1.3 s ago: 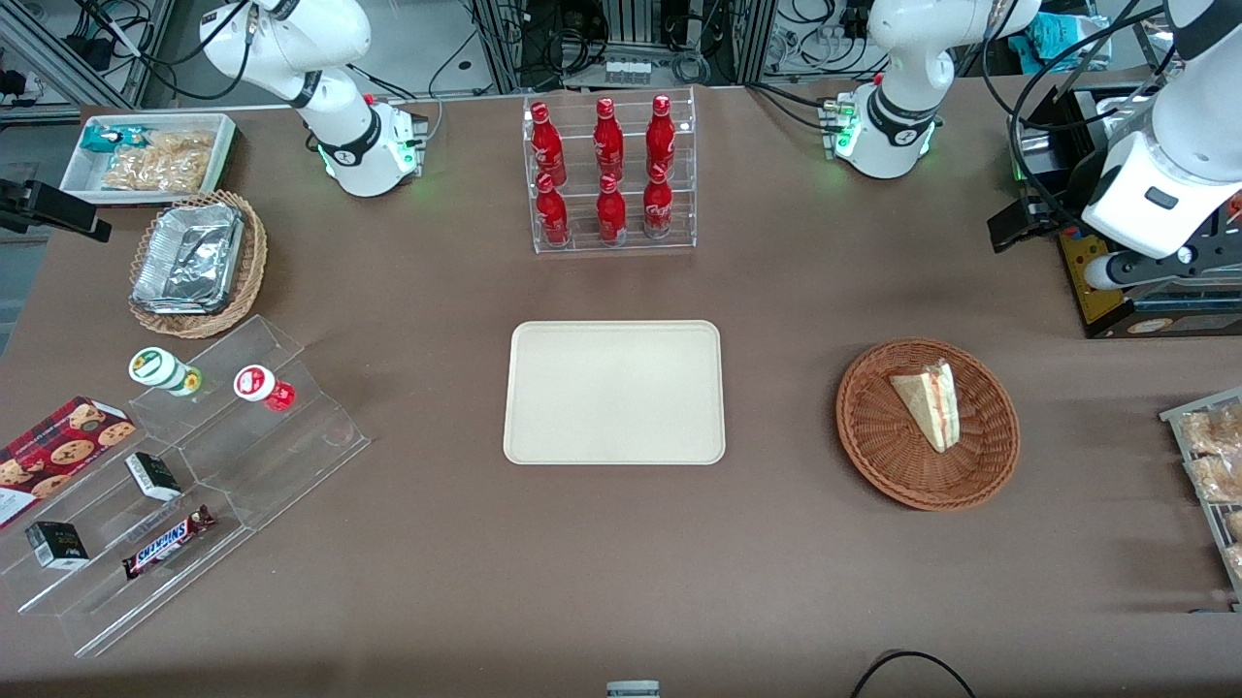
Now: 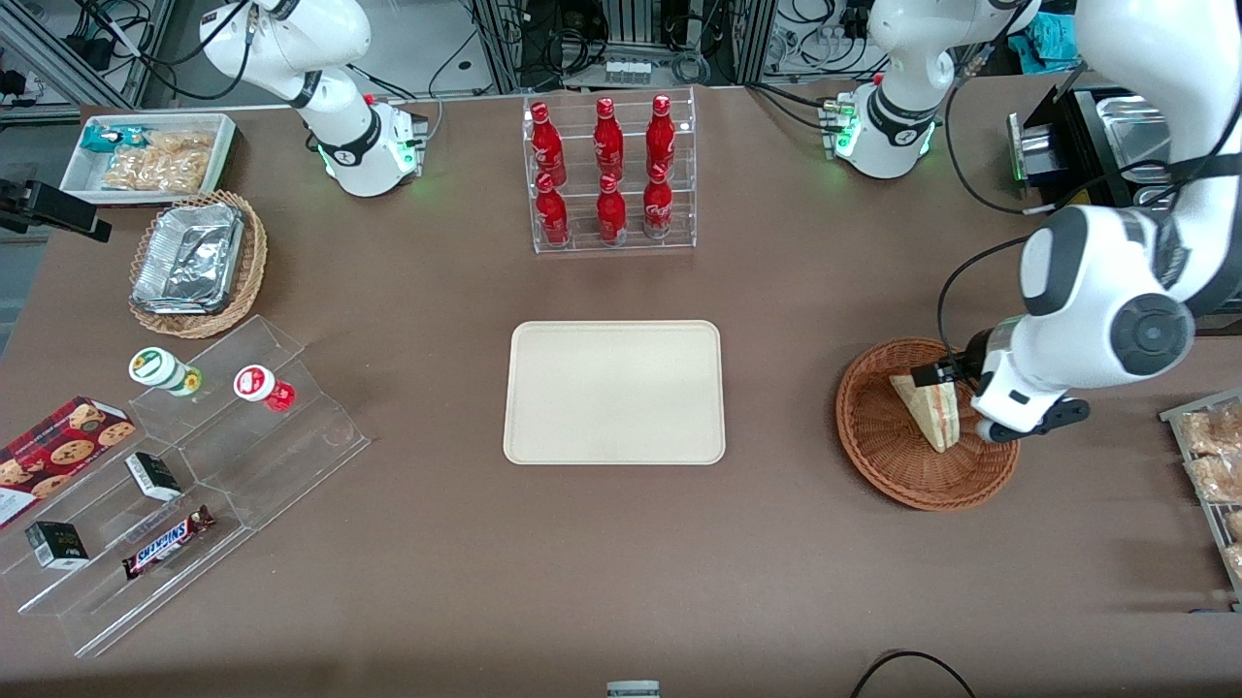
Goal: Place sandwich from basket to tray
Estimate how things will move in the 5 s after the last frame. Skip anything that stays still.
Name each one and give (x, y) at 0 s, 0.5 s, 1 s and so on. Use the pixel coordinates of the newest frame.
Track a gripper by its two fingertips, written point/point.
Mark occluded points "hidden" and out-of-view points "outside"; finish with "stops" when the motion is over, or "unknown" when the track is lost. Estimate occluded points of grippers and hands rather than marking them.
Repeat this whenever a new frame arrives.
triangular sandwich: (930, 403) (930, 408) (930, 412) (929, 417) (849, 408) (772, 397) hidden hidden hidden (611, 368) (611, 368)
robot gripper: (970, 407)/(1001, 407) (957, 412)/(986, 412) (944, 416)/(970, 416) (931, 421)/(954, 421) (846, 410)/(868, 410) (701, 388)/(723, 388) (625, 377)/(648, 377) (608, 374)/(631, 374) (643, 378)/(672, 378) (762, 371)/(797, 371) (912, 345)/(945, 345)

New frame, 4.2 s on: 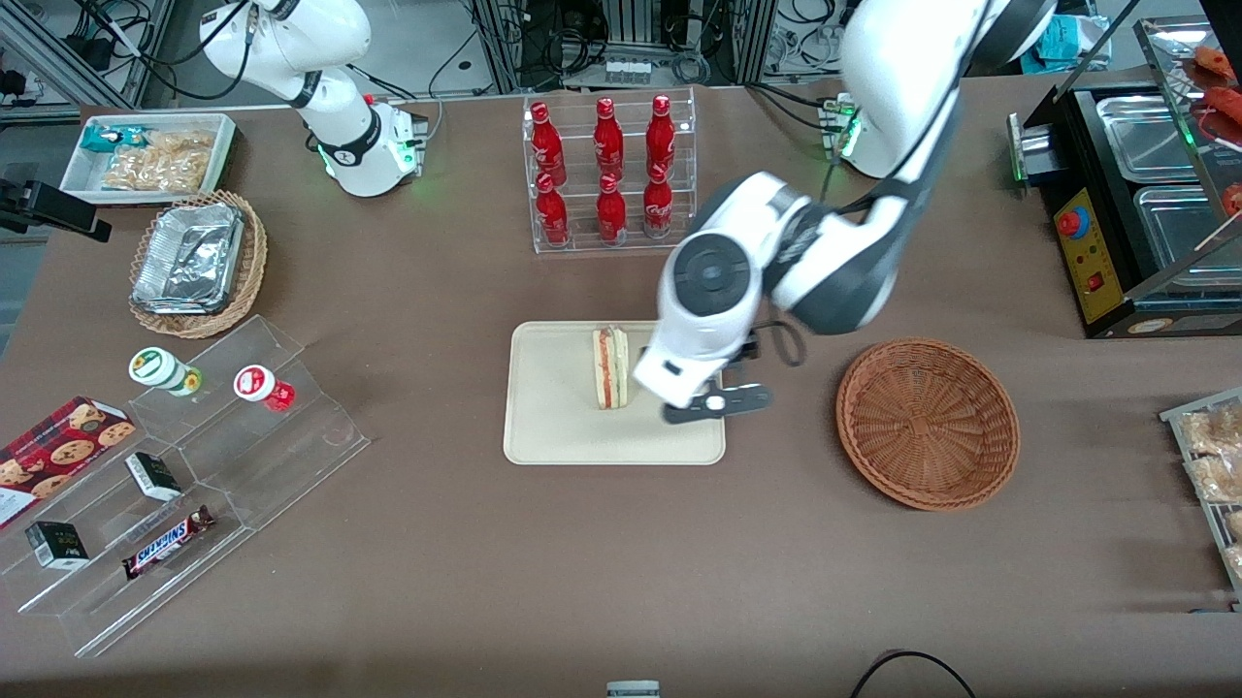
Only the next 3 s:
robot gripper: (687, 384)/(722, 384) (836, 358)/(870, 358) (986, 332)/(1018, 332) (1108, 307)/(1139, 307) (1099, 285)/(1130, 285) (1089, 264)/(1120, 264) (1081, 246)/(1112, 246)

